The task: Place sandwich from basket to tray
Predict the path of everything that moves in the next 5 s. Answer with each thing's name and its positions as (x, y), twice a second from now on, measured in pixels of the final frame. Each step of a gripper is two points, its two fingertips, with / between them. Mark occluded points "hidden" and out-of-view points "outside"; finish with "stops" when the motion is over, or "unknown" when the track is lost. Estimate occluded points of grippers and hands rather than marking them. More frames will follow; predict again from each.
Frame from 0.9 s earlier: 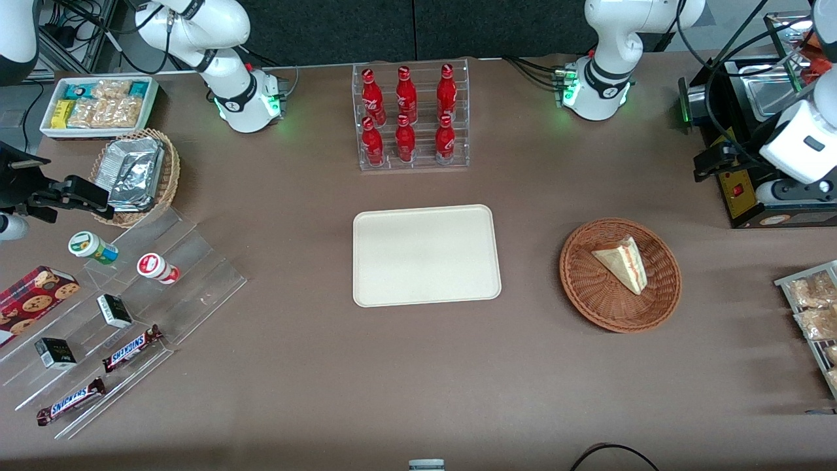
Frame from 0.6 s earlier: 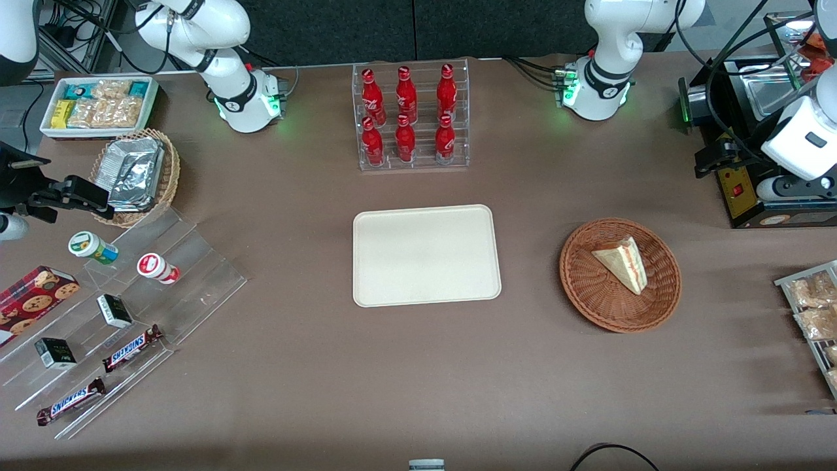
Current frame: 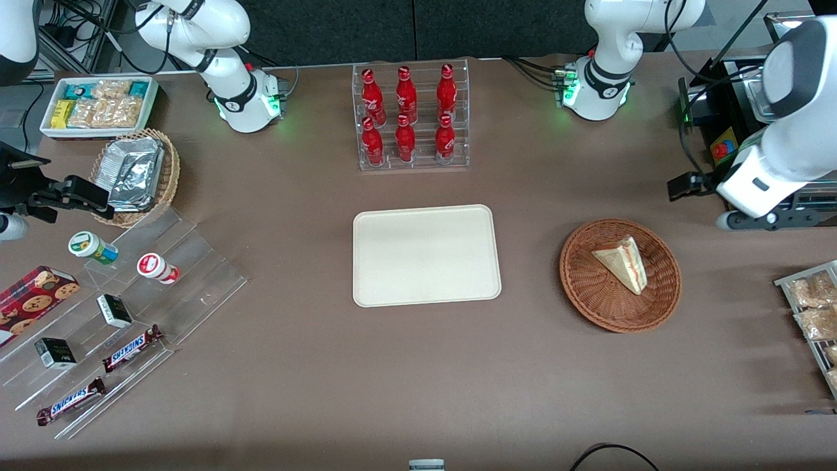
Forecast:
triangular sandwich: (624, 263) (624, 263) (624, 263) (624, 263) (624, 263) (624, 263) (627, 265) (596, 267) (520, 265) (469, 263) (442, 260)
gripper: (673, 197)/(720, 194) (651, 233)/(690, 219) (635, 255)/(666, 235) (623, 261)/(651, 240) (617, 264)/(642, 242) (620, 259)/(630, 248) (625, 257)/(631, 250) (596, 252)/(601, 249) (515, 244)/(521, 242) (466, 243)/(472, 243) (437, 242)/(443, 242)

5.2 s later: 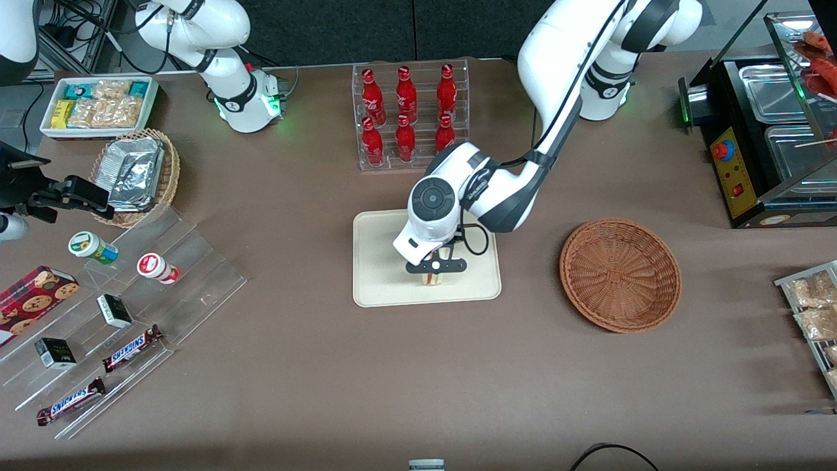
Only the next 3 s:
gripper: (433, 244)/(439, 244) (431, 246)/(436, 245) (429, 245)/(435, 244) (417, 247)/(446, 243) (431, 256)/(467, 248) (495, 278)/(534, 269) (567, 267)/(609, 261)

